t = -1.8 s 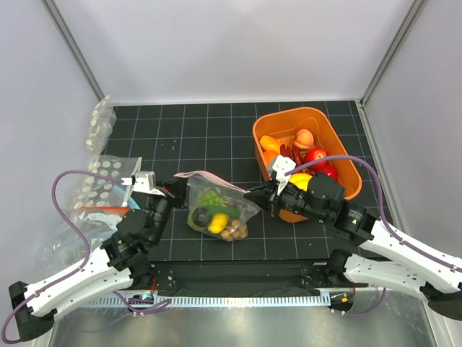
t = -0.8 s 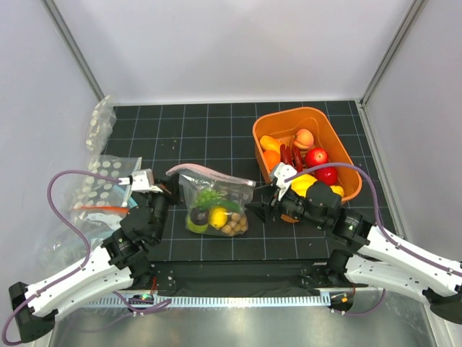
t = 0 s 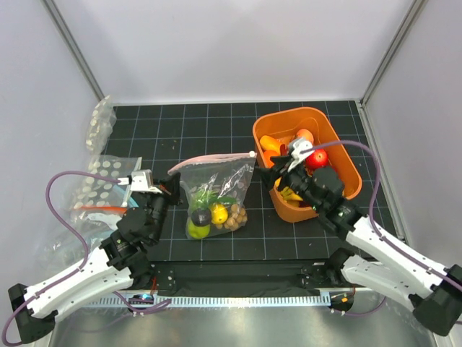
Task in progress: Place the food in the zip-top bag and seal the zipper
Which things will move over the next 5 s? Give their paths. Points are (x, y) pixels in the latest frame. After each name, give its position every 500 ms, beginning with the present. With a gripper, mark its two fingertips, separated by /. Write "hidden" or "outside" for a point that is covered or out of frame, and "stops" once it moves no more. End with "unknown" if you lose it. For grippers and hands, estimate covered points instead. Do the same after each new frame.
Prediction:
robot's left gripper: (178, 171)/(178, 171) (179, 171)/(179, 171) (179, 171)/(179, 171) (165, 152)/(193, 150) (222, 140)/(239, 156) (251, 145)/(254, 167) (256, 158)/(254, 168) (249, 159)/(248, 166) (250, 162)/(250, 163) (251, 160)/(249, 170) (250, 166)/(250, 166)
robot's right gripper: (256, 167)/(271, 157) (250, 167)/(255, 159) (249, 163)/(250, 163) (248, 165)/(248, 165) (248, 165)/(248, 165) (248, 168)/(248, 168) stops

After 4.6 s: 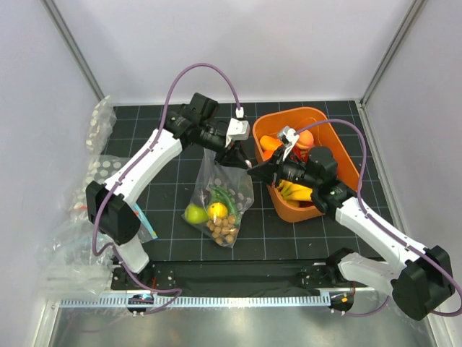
clear zip-top bag of toy food: (220, 197) (221, 197) (223, 198) (225, 198) (231, 196) (238, 195) (241, 193) (239, 189) (235, 184) (232, 177) (232, 177)
robot's left gripper: (250, 163)/(249, 168) (251, 166)/(251, 167) (247, 164)/(247, 165) (248, 166)/(248, 166) (250, 164)/(250, 164) (248, 157)/(248, 157) (234, 148)/(234, 148) (216, 148)/(216, 148) (204, 149)/(204, 149) (185, 149)/(201, 154) (178, 120)/(200, 124)
robot's right gripper: (248, 171)/(248, 171) (251, 172)/(251, 172) (256, 169)/(260, 167) (246, 175)/(252, 171) (250, 169)/(250, 169) (269, 164)/(269, 164) (275, 163)/(275, 163) (268, 157)/(268, 157) (262, 145)/(262, 145) (257, 133)/(274, 135) (267, 139)/(284, 141)

